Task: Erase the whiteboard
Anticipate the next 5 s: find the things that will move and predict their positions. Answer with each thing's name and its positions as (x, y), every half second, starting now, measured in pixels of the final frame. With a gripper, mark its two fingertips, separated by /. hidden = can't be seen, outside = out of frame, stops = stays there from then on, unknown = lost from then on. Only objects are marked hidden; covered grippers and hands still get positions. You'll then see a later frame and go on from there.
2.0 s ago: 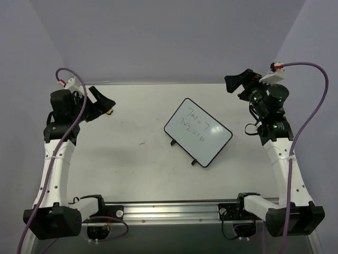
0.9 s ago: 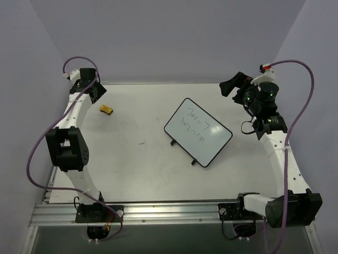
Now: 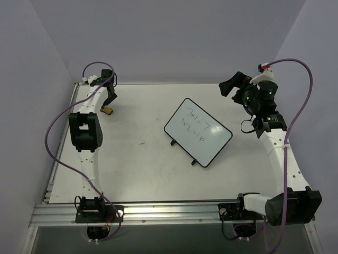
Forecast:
yellow eraser: (107, 110) (107, 110) hidden hidden (100, 110) stops
robot's left gripper: (101, 109)/(109, 102) (101, 112)/(108, 106) (104, 115)/(111, 109) (102, 117)/(110, 110) (95, 109)/(102, 101) (95, 112)/(102, 104) (96, 113)/(102, 105) (96, 113)/(102, 106) (96, 113)/(101, 106) (96, 114)/(101, 108) (97, 112)/(100, 109)

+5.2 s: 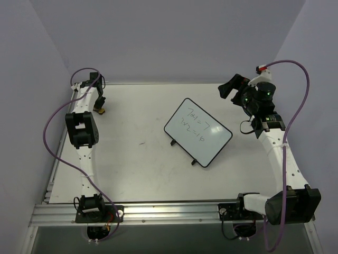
yellow eraser: (99, 110) (101, 111) (120, 108) (146, 108) (176, 119) (189, 124) (191, 124) (191, 124) (190, 124) (188, 120) (186, 109)
robot's left gripper: (99, 110)/(99, 110) (101, 110)/(101, 110) (115, 102)/(115, 102) (145, 109)/(146, 108) (178, 122)/(180, 122) (190, 124)/(191, 124) (190, 124)/(192, 124) (190, 124)/(192, 125) (189, 124)/(190, 125) (186, 119)/(188, 120) (184, 109)/(186, 110)
robot's right gripper: (220, 87)/(237, 93) (218, 88)/(235, 95) (217, 91)/(234, 97) (218, 97)/(235, 103) (216, 109)/(233, 115) (210, 111)/(224, 114) (208, 104)/(217, 106) (203, 107)/(208, 107) (197, 111)/(201, 110) stops

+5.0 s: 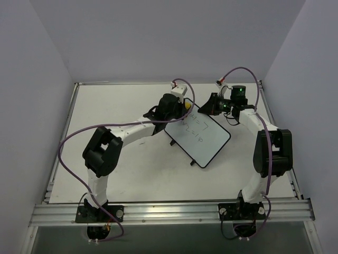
yellow eraser: (186, 108) (187, 111) (188, 115) (180, 110) (186, 112) (189, 112) (185, 108) (188, 112) (187, 112) (183, 110) (194, 119)
robot's left gripper: (184, 110)/(186, 110) (185, 112)/(187, 113) (195, 122)/(197, 123) (179, 111)/(180, 112) (184, 112)/(185, 112) (189, 112)/(191, 113) (181, 107)/(183, 108) (185, 113)/(187, 114) (184, 110)/(185, 111) (179, 109)/(181, 109) (192, 119)/(193, 120)

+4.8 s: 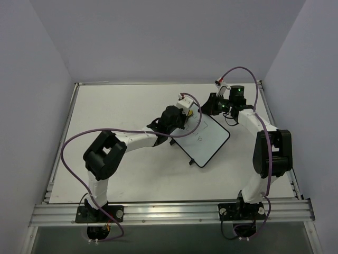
yellow eraser: (189, 116) (204, 126) (203, 126) (190, 119) (202, 124) (208, 128) (193, 117) (193, 123) (194, 129) (188, 129) (198, 138)
robot's left gripper: (186, 116)/(188, 117) (201, 126)/(203, 127) (202, 128)/(203, 129) (188, 119)/(189, 120) (199, 123)/(201, 124) (207, 129)/(208, 130) (191, 117)/(192, 118) (186, 119)/(188, 120) (195, 131)/(197, 132) (185, 129)/(187, 130) (194, 135)/(195, 135)

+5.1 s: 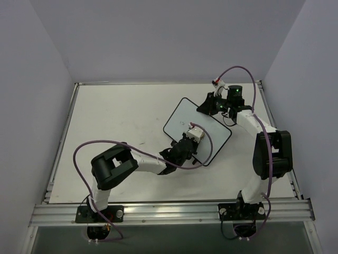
yellow eraser: (199, 139) (211, 149) (201, 132) hidden hidden hidden hidden (192, 130) (180, 123) (175, 123) (198, 134)
robot's left gripper: (197, 137)/(199, 138) (208, 147)/(209, 148) (191, 126)/(193, 126) (168, 122)/(170, 122) (166, 126)/(168, 127) (171, 125)/(173, 126) (176, 122)/(178, 122) (191, 129)/(193, 130) (173, 121)/(174, 121) (172, 123)/(174, 123) (194, 133)/(196, 134)

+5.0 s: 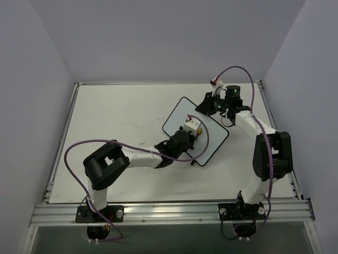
yellow eraser: (198, 134) (200, 128) (202, 125) (212, 137) (208, 140) (200, 131) (191, 124) (175, 115) hidden (140, 104) (138, 105)
robot's left gripper: (194, 133)/(196, 134) (197, 126)/(198, 127) (198, 124)/(200, 125) (210, 135)/(211, 136) (205, 138)/(206, 139) (197, 130)/(199, 131) (189, 124)/(191, 125) (177, 119)/(179, 119) (141, 86)/(143, 85) (138, 103)/(140, 103) (135, 104)/(140, 103)
robot's right gripper: (196, 109)/(197, 109) (196, 109)/(197, 109) (196, 109)/(197, 109) (196, 109)/(197, 109) (195, 110)/(197, 109) (191, 114)/(198, 111) (190, 113)/(200, 110) (191, 102)/(202, 99) (195, 91)/(208, 90) (198, 91)/(212, 91) (199, 94)/(213, 94)

